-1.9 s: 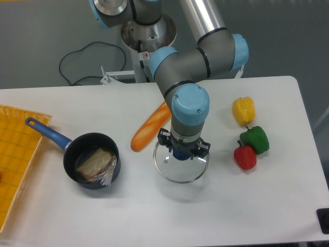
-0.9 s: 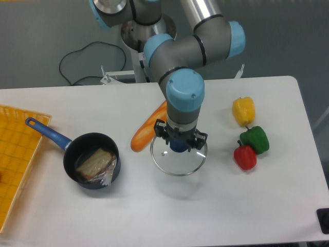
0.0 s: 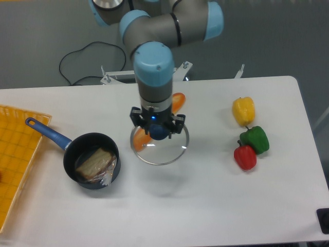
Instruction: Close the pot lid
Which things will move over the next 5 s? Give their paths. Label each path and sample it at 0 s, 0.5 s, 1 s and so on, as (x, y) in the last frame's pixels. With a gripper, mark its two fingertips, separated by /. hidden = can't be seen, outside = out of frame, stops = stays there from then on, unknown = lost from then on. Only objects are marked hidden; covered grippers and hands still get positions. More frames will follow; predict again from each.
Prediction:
glass lid with blue knob: (159, 142) (140, 142) (122, 146) (110, 151) (102, 155) (96, 157) stops
gripper: (164, 135)/(156, 134) (141, 135)/(133, 135) (123, 139)/(115, 139) (112, 144)/(104, 144) (102, 150)/(95, 151) (96, 151)/(89, 152) (93, 152)/(86, 152) stops

